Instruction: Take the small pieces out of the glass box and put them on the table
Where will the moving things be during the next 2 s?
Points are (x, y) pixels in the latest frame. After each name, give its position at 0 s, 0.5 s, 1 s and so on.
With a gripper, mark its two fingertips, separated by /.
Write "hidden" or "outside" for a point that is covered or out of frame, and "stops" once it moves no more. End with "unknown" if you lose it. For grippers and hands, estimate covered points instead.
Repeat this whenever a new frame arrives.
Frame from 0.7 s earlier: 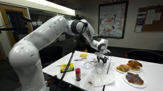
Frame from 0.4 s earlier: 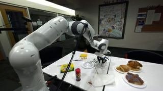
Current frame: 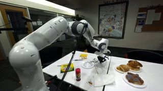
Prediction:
small grey piece: (101, 63) (101, 60) (98, 57) (95, 61) (95, 61)
gripper: (101, 64)/(101, 64) (101, 60)/(101, 60) (99, 57)/(98, 57) (95, 60)/(93, 59) (101, 57)/(97, 56)

